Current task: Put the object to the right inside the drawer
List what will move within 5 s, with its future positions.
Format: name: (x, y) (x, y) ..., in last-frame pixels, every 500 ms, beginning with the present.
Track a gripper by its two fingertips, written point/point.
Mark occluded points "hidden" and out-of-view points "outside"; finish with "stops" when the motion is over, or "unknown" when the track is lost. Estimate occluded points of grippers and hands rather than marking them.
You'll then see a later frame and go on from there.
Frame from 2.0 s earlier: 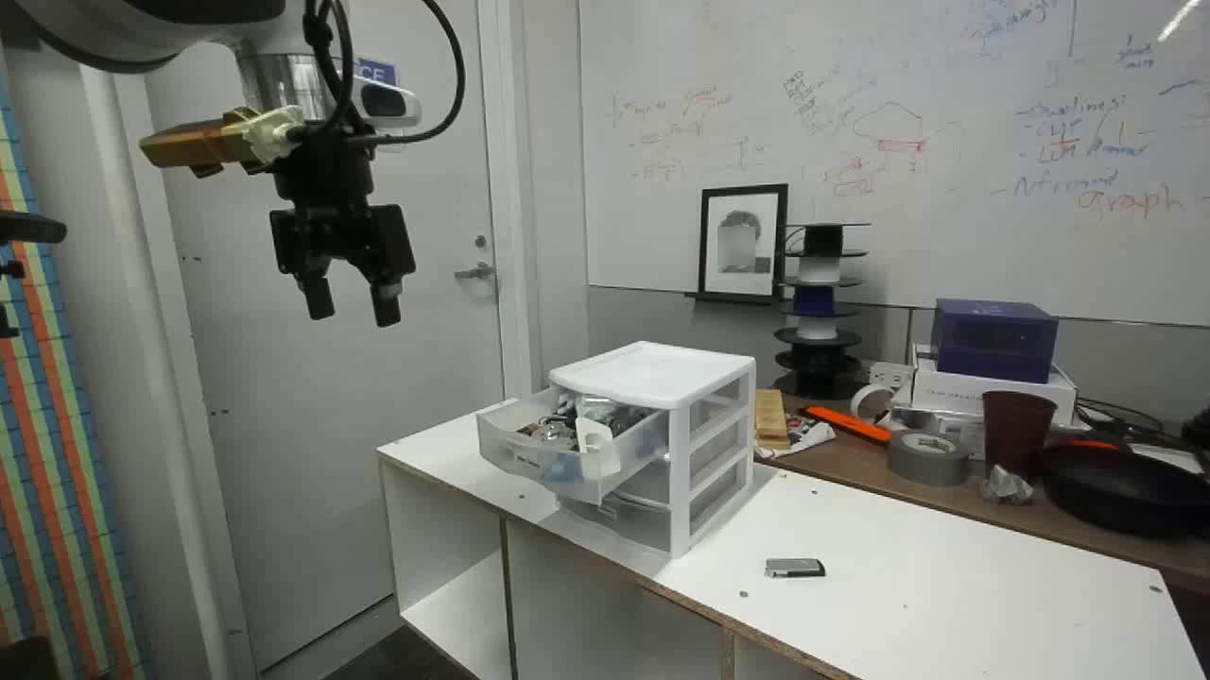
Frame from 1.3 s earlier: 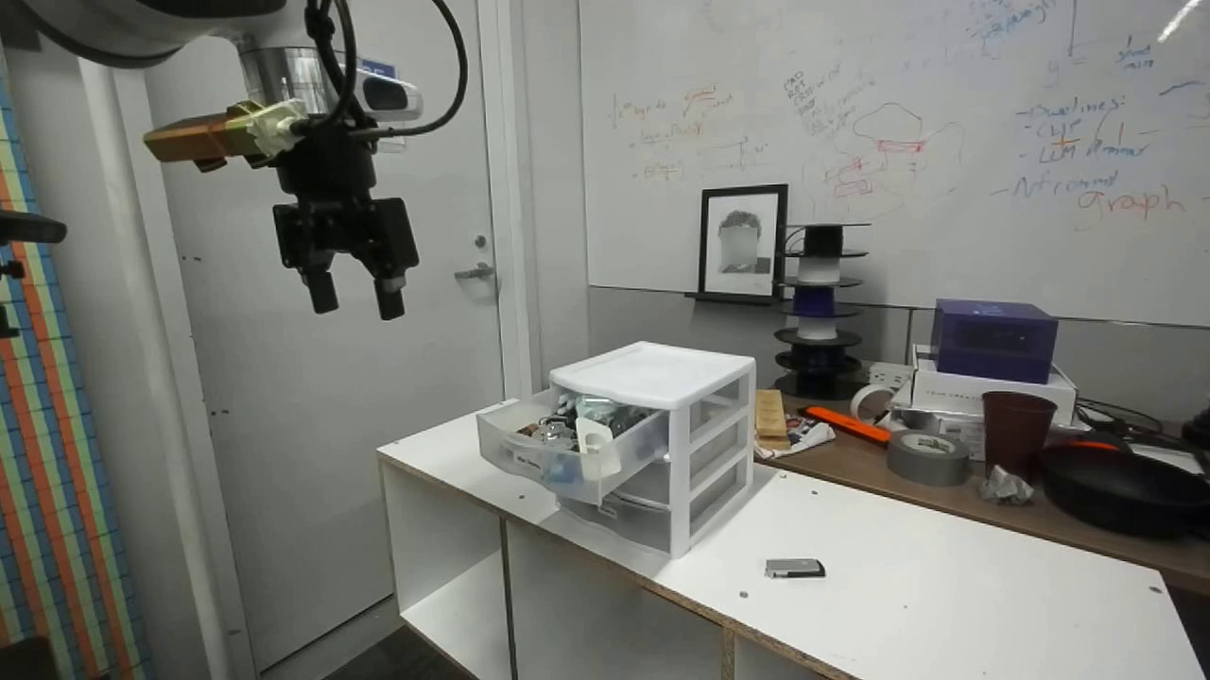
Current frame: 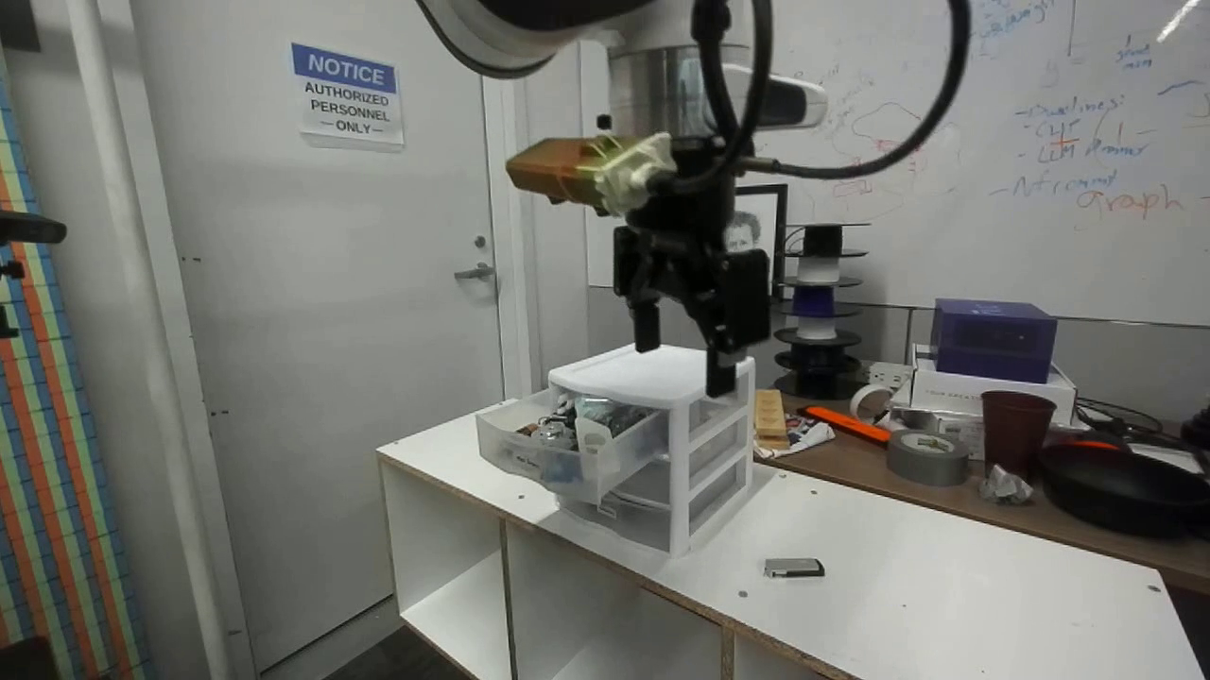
small black and silver device: (794, 567) (794, 567) (794, 567) (794, 567) (794, 567) (794, 567) (793, 568) (775, 513) (702, 400) (545, 349) (518, 365)
gripper: (719, 392)/(649, 354) (831, 475)/(749, 432) (850, 539)/(774, 494) (862, 556)/(794, 506) (808, 580)/(757, 518) (786, 582)/(758, 542) (783, 586)/(771, 567) (775, 537)/(759, 522) (721, 410)/(701, 407) (542, 359)/(524, 359) (487, 388)/(469, 385)

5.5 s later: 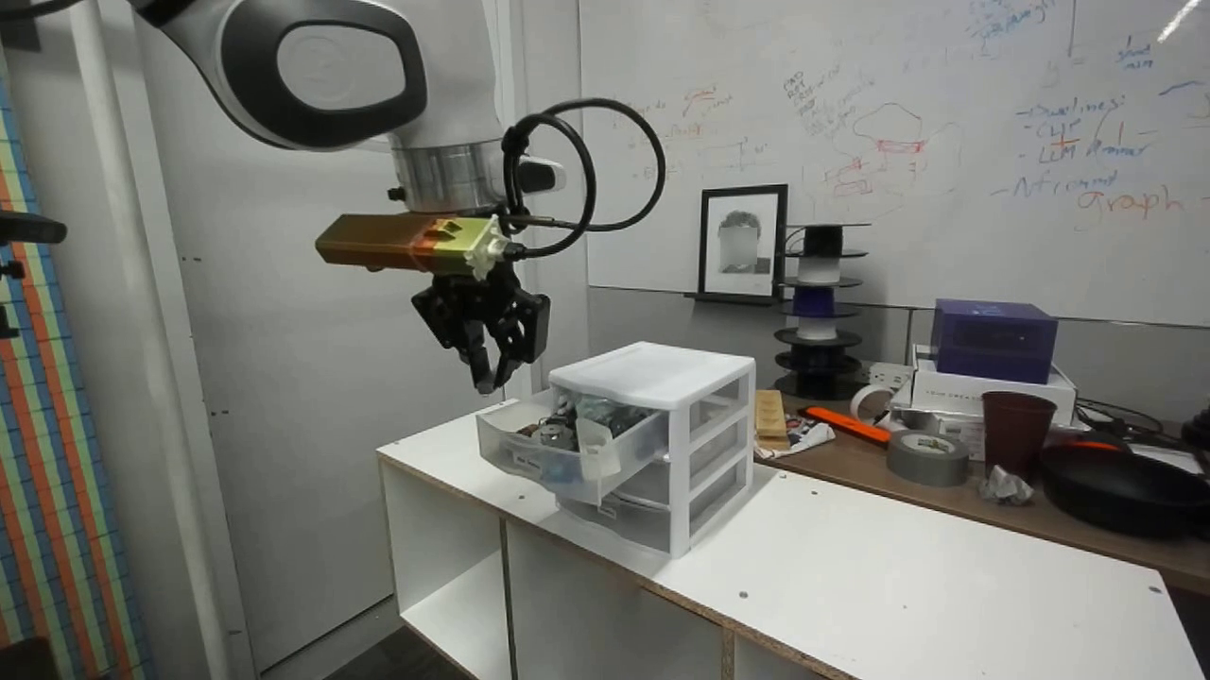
small black and silver device: (493, 380) (542, 415) (557, 430) (556, 433) (556, 433) (556, 433) (556, 433) (556, 433) (556, 433) hidden hidden
translucent plastic drawer: (588, 433) (588, 433) (588, 433) (588, 433) (588, 433) (588, 433) (588, 433) (588, 433) (593, 430) (614, 418) (629, 410)
gripper: (505, 388)/(485, 385) (561, 404)/(542, 401) (576, 444)/(546, 440) (604, 379)/(536, 374) (562, 324)/(491, 318) (484, 363)/(419, 346) (448, 448)/(390, 422) (486, 502)/(457, 485) (502, 487)/(502, 486) (537, 467)/(536, 466) (593, 442)/(592, 442)

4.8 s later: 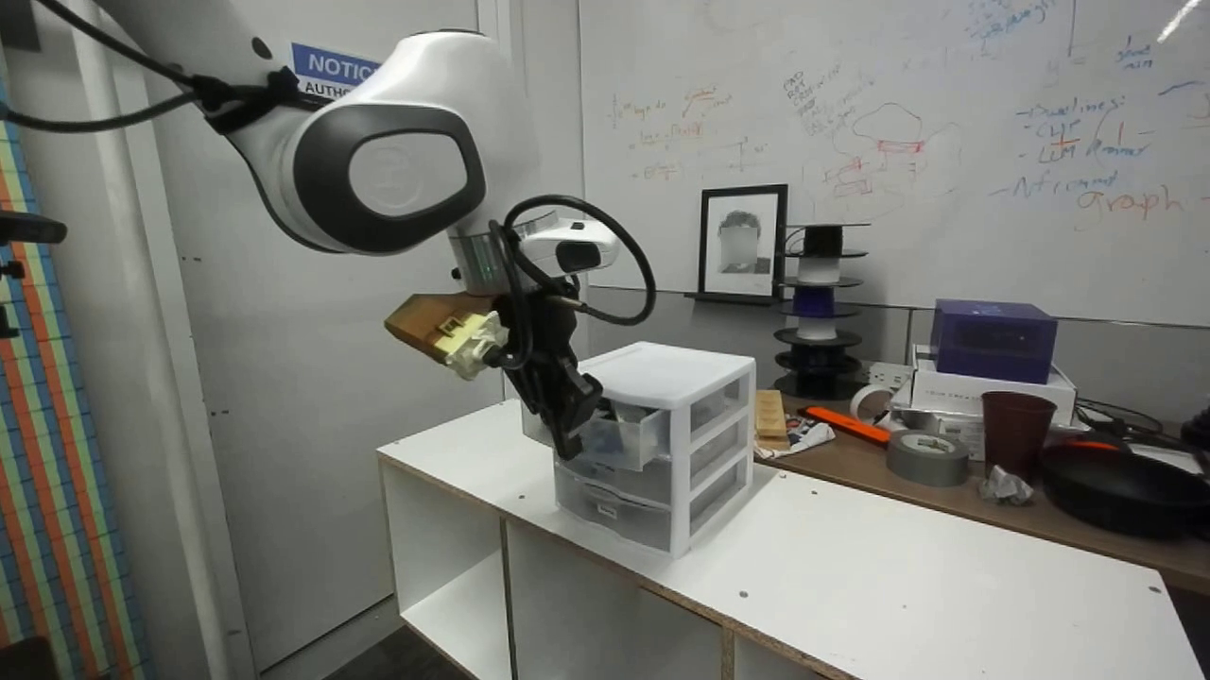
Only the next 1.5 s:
translucent plastic drawer: (626, 412) (635, 407) (643, 402) (650, 399)
gripper: (570, 455)/(569, 454) (616, 429)/(615, 429) (615, 433)/(607, 429) (579, 413)/(538, 396)

